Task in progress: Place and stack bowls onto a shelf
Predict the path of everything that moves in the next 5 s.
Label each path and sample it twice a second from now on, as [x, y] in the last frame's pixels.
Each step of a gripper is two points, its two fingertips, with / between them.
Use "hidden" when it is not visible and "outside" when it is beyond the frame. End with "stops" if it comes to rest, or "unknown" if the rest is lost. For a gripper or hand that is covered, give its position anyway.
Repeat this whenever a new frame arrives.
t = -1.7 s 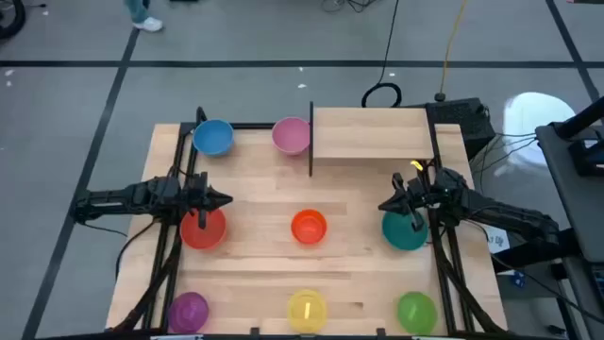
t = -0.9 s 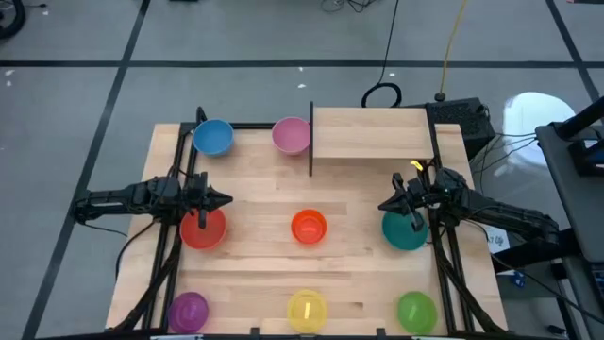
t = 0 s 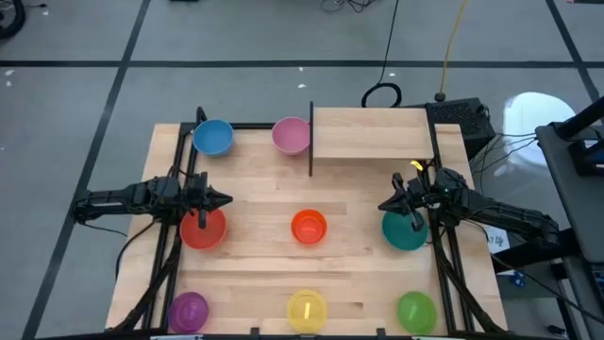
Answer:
teal bowl: [405, 228] [405, 228] [405, 228] [405, 228] [405, 228] [405, 228] [405, 228] [405, 228] [405, 228] [399, 225] [390, 222]
robot's right gripper: [379, 208]/[379, 208] [379, 208]/[379, 208] [386, 183]/[386, 183] [395, 168]/[395, 168] [400, 178]/[400, 176] [405, 197]/[406, 191] [403, 206]/[404, 201] [399, 207]/[401, 201] [397, 206]/[399, 200] [395, 208]/[397, 202] [391, 205]/[391, 205]

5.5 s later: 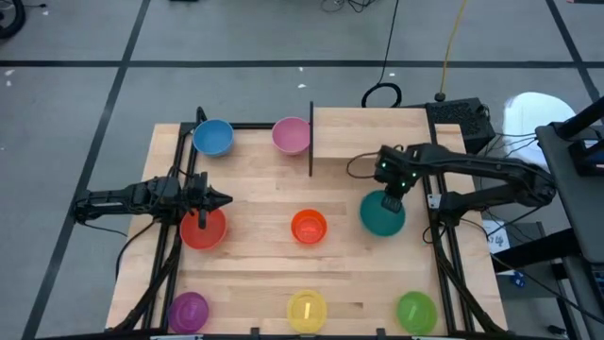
teal bowl: [382, 213] [388, 176] [394, 139] [398, 126] [398, 124] [398, 123] [398, 126] [398, 128] stops
robot's right gripper: [385, 195]/[385, 195] [391, 153]/[391, 153] [410, 119]/[410, 119] [414, 116]/[414, 116] [417, 114]/[417, 114] [416, 115]/[418, 114] [415, 120]/[419, 118] [417, 126]/[421, 122] stops

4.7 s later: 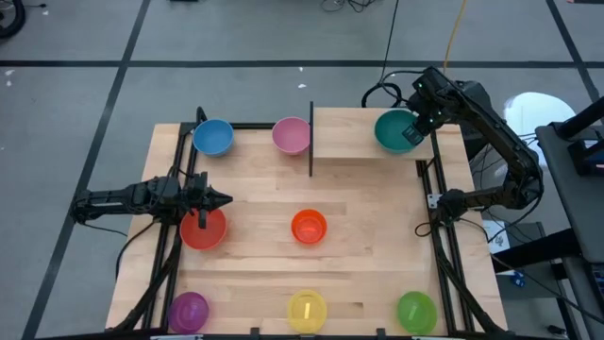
robot's left gripper: [233, 200]/[233, 201] [233, 200]/[233, 201] [233, 200]/[233, 201] [234, 196]/[234, 197] [232, 191]/[232, 192] [215, 180]/[216, 181] [212, 188]/[213, 190] [208, 191]/[211, 198] [210, 200]/[211, 208] stops
robot's right gripper: [418, 127]/[422, 123] [418, 126]/[422, 122] [418, 129]/[421, 125] [428, 125]/[431, 121] [427, 119]/[431, 116] [419, 126]/[422, 123] stops

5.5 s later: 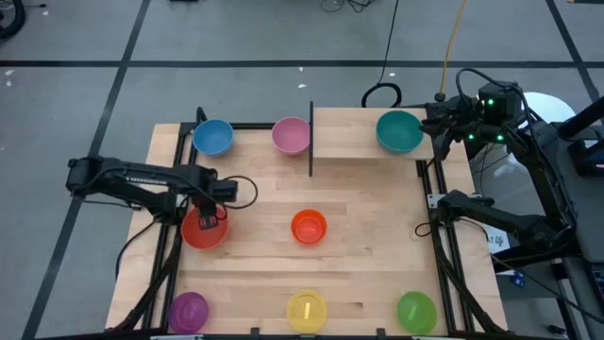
red bowl: [205, 228] [205, 228] [218, 234] [256, 201] [295, 158] [334, 117] [358, 88] [358, 72] [356, 64] stops
robot's left gripper: [207, 202]/[209, 210] [207, 207]/[209, 213] [213, 216]/[213, 216] [247, 180]/[247, 181] [278, 133]/[278, 133] [328, 91]/[328, 92] [345, 67]/[345, 67] [338, 56]/[338, 56] stops
robot's right gripper: [419, 125]/[421, 122] [419, 126]/[421, 122] [419, 126]/[422, 122] [419, 126]/[421, 121] [422, 127]/[425, 122] [423, 110]/[426, 106] [412, 107]/[415, 103] [383, 104]/[386, 99] [375, 98]/[379, 94] [371, 87]/[376, 83] [373, 81]/[378, 78]

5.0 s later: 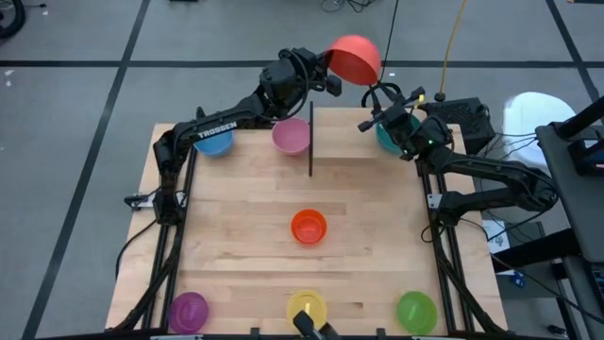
red bowl: [355, 61] [358, 63] [359, 63] [361, 66] [367, 76] [382, 92] [397, 109] [408, 122] [404, 120] [401, 118] [402, 124]
robot's left gripper: [334, 53]/[335, 53] [340, 65]/[340, 65] [340, 71]/[341, 71] [341, 76]/[345, 79] [342, 84]/[349, 92] [349, 95]/[355, 104] [331, 81]/[338, 90] [319, 80]/[326, 90] [318, 84]/[325, 93] [316, 89]/[323, 99] [316, 91]/[322, 101]
robot's right gripper: [373, 81]/[378, 78] [380, 77]/[385, 74] [385, 73]/[388, 71] [389, 71]/[389, 71] [397, 73]/[397, 73] [417, 86]/[417, 86] [437, 95]/[437, 95] [434, 108]/[434, 108] [420, 106]/[420, 106] [422, 104]/[422, 104] [425, 117]/[425, 117]

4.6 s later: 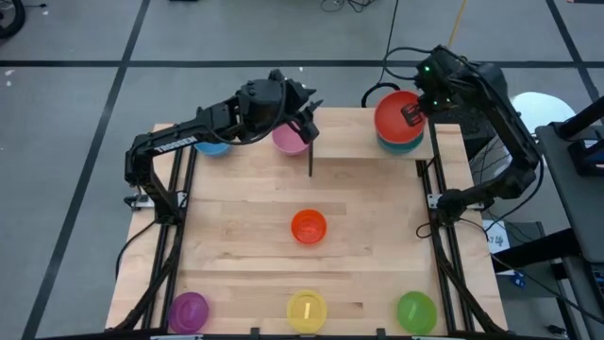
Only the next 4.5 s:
red bowl: [400, 117] [402, 126] stops
robot's left gripper: [316, 90]/[322, 100] [316, 91]/[322, 100] [316, 91]/[322, 101] [316, 90]/[322, 100] [316, 90]/[322, 100] [316, 90]/[322, 100] [316, 90]/[322, 100] [316, 91]/[322, 101] [285, 105]/[290, 115] [265, 107]/[273, 110]
robot's right gripper: [423, 106]/[423, 106] [423, 117]/[423, 117] [419, 109]/[424, 104] [416, 107]/[423, 100] [404, 96]/[412, 89] [400, 94]/[407, 88] [409, 96]/[417, 90] [405, 95]/[413, 89] [417, 87]/[426, 81] [425, 89]/[434, 82]

